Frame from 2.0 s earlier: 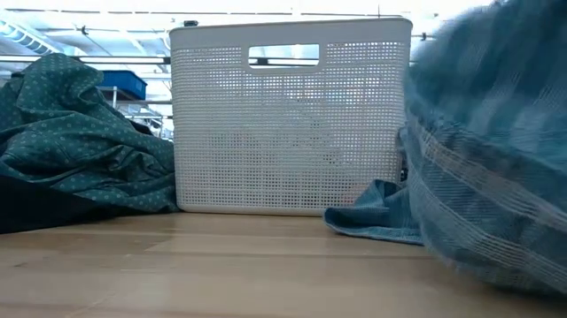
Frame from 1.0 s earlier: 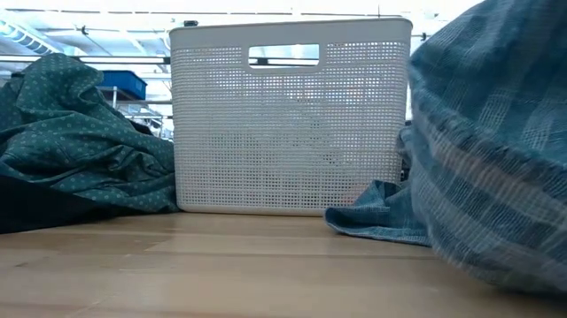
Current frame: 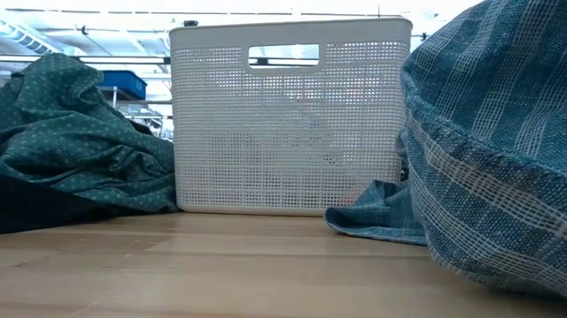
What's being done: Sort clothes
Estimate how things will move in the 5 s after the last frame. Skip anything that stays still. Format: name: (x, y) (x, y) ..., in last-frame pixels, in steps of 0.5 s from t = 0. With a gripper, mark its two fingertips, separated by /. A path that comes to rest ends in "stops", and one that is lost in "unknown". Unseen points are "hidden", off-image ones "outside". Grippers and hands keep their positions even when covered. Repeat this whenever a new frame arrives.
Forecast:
blue striped shirt: (485, 159) (462, 159) (470, 128) (456, 150) (443, 152) (441, 152) (440, 152) (439, 152) (380, 149) (322, 146) (306, 151)

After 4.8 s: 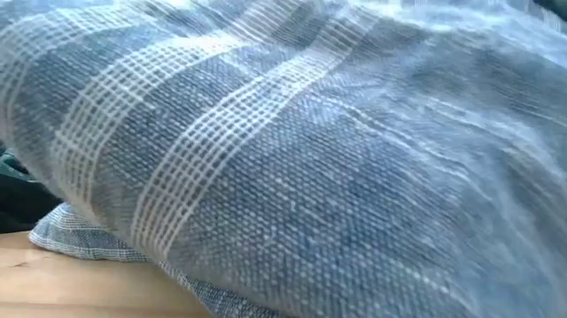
blue striped shirt: (306, 150) (306, 153) (302, 150) (292, 138) (281, 127) (266, 124) (271, 122) (277, 120) (303, 117) (319, 115) (332, 112)

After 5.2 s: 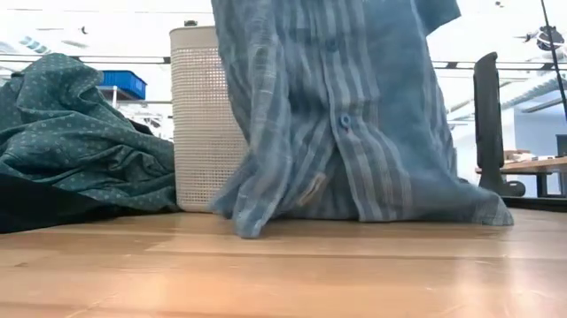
blue striped shirt: (341, 110) (337, 110) (294, 130) (283, 149) (283, 156) (282, 159) (281, 157) (283, 155) (283, 155) (283, 149) (283, 145)

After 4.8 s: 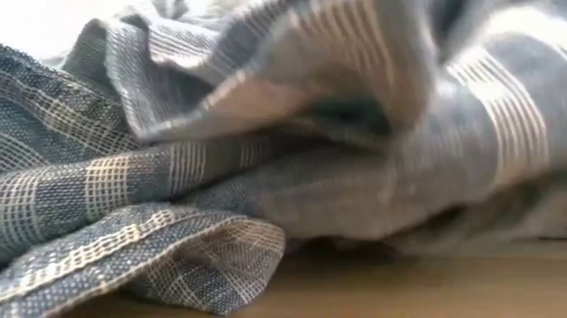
blue striped shirt: (283, 141) (283, 150) (252, 146) (223, 142) (221, 148) (236, 150) (239, 150) stops

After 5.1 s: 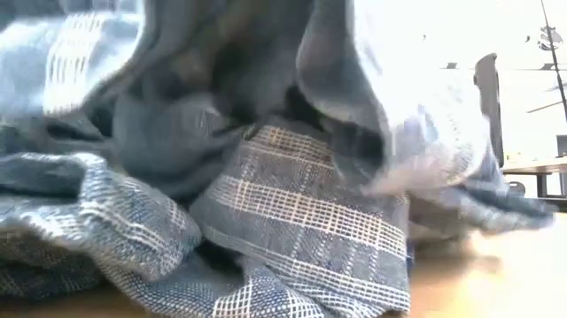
blue striped shirt: (244, 150) (283, 159) (264, 151) (270, 120) (288, 53) hidden hidden hidden (285, 94) (285, 99) (285, 104)
left gripper: outside outside outside outside outside outside outside outside (264, 50)/(276, 46) (263, 56)/(283, 54) (261, 62)/(291, 62)

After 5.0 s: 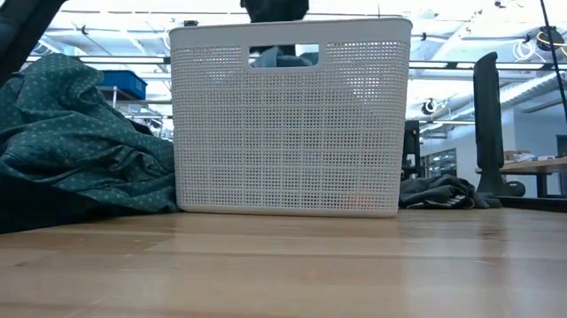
blue striped shirt: (285, 104) (286, 105) (287, 106) (288, 106) (295, 109) (304, 113) (300, 116) (288, 119) (275, 121) stops
white plastic laundry basket: (290, 117) (290, 117) (290, 117) (290, 117) (294, 120) (301, 124) (296, 127) (284, 129) (273, 130) stops
left gripper: (261, 62)/(291, 62) outside outside outside outside outside outside outside outside (97, 65)/(111, 64) (102, 154)/(71, 128)
right gripper: outside outside outside (406, 7)/(441, 23) (384, 33)/(428, 37) (367, 40)/(415, 48) (327, 33)/(387, 54) (264, 33)/(345, 62) (312, 1)/(342, 8) outside outside

